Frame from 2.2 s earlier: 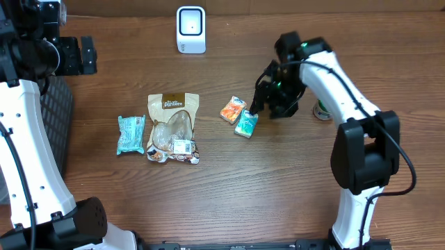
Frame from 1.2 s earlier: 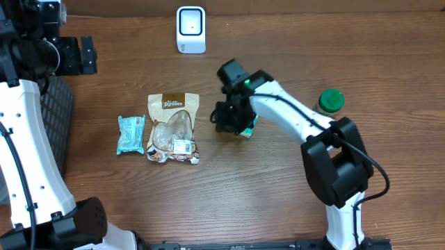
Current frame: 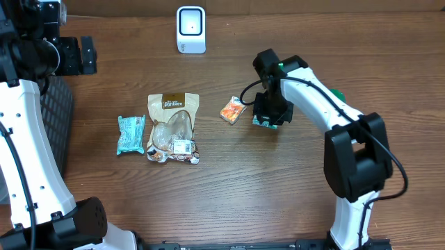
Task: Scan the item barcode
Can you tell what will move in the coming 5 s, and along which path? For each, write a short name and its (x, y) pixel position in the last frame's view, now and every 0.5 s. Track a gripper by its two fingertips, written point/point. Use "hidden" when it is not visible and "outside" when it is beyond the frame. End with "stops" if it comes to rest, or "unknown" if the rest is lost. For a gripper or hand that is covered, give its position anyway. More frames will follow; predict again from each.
robot's right gripper: (264, 122)/(270, 123) (269, 101)/(285, 101) (271, 106)/(281, 105) (282, 100)/(284, 100) (283, 113)/(284, 113) (281, 100)/(283, 101) (281, 117)/(282, 117) (278, 113)/(284, 113) (272, 117)/(280, 119) (271, 120)/(279, 122) (271, 126)/(271, 126)

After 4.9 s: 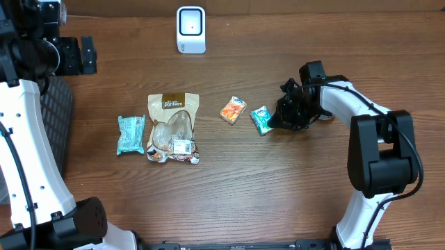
small teal tissue pack: (262, 120) (246, 89) (239, 75) (238, 73) (224, 80) (220, 82) (222, 34) (211, 0) hidden hidden hidden
robot's right gripper: (271, 125)/(272, 125) (253, 102)/(254, 102) (249, 85)/(249, 86) (248, 84)/(248, 85) (232, 91)/(232, 91) (232, 94)/(232, 94) (240, 34)/(240, 34) outside (205, 19)/(205, 19) (203, 19)/(203, 19) (202, 25)/(203, 25)

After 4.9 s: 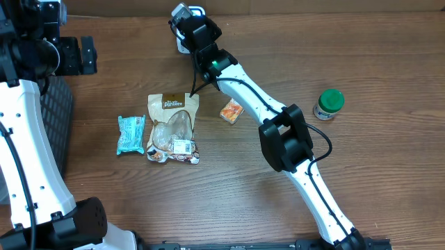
small teal tissue pack: hidden (273, 3) (275, 32) (285, 67) (301, 85) (307, 98) stops
robot's right gripper: (200, 23)/(201, 23) outside (290, 48)/(290, 48) (298, 74)/(298, 74) (310, 91)/(310, 91) (310, 100)/(320, 103) (307, 71)/(320, 77) (287, 75)/(297, 80) (262, 80)/(277, 84) (240, 103)/(249, 105) (210, 99)/(220, 101)

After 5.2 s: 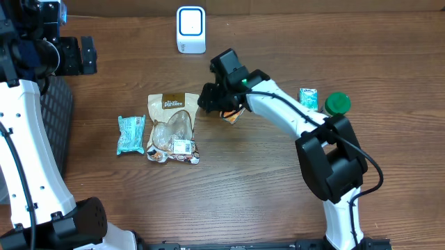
small orange tissue pack: (233, 110) (233, 110) (233, 110) (233, 110) (233, 109) (235, 97) (241, 65) (248, 57) (251, 53) (245, 36) (238, 18)
robot's right gripper: (202, 104)/(212, 105) (227, 124)/(239, 125) (244, 105)/(257, 107) (239, 111)/(248, 112) (241, 115)/(241, 115) (243, 99)/(243, 99) (252, 71)/(252, 71) (254, 69)/(254, 69) (258, 67)/(258, 67) (247, 84)/(247, 84) (262, 73)/(262, 73)

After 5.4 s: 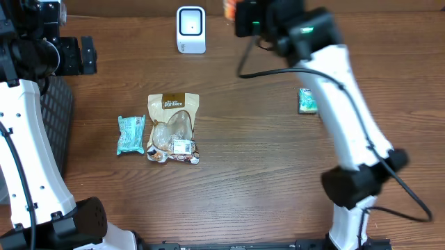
small orange tissue pack: (233, 4) (219, 9) (205, 13) (200, 15) (228, 8) (263, 44) (293, 91) (305, 99) (312, 99) stops
robot's right gripper: (241, 10)/(241, 10) (212, 0)/(212, 0) (205, 19)/(205, 19) (201, 21)/(201, 21) (220, 13)/(220, 13) (286, 60)/(286, 60) (298, 98)/(298, 98) (311, 101)/(312, 101) (300, 93)/(320, 99) (247, 91)/(264, 96) (173, 120)/(190, 118)

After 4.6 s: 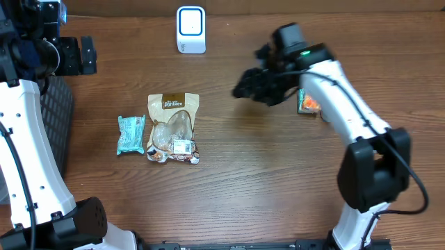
beige and brown food pouch: (173, 128) (173, 128) (173, 128) (196, 134) (216, 138) stops
robot's right gripper: (231, 96)/(248, 100) (164, 126)/(181, 122) (153, 132)/(169, 127) (162, 143)/(177, 138) (192, 123)/(209, 121) (222, 95)/(239, 92) (235, 127)/(254, 126) (239, 150)/(253, 148) (239, 155)/(240, 155) (218, 154)/(218, 154) (191, 130)/(195, 130)

